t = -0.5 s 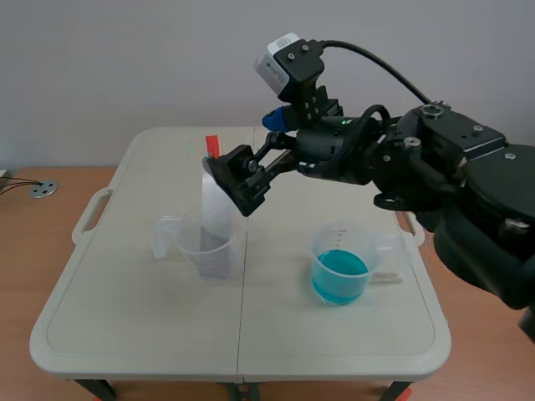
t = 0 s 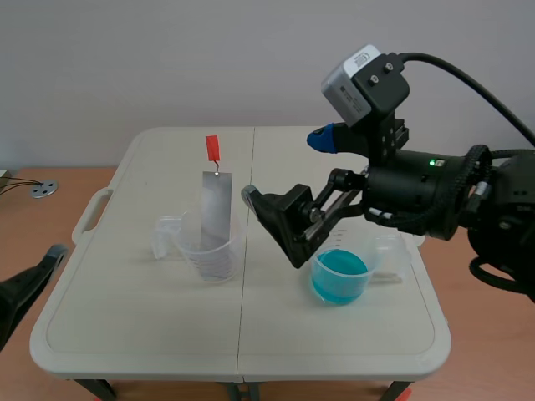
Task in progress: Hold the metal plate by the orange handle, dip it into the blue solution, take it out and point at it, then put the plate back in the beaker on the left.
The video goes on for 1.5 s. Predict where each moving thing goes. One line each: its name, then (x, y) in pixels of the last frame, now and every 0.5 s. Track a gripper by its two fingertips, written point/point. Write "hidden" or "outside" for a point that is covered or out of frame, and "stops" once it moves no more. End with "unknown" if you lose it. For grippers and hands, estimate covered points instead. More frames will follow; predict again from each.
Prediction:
robot's left gripper: outside/(55, 248) outside/(90, 170) (80, 122)/(170, 178) (92, 107)/(185, 165)
robot's right gripper: (257, 188)/(317, 143) (323, 238)/(387, 186) (341, 279)/(409, 217) (343, 276)/(412, 215)

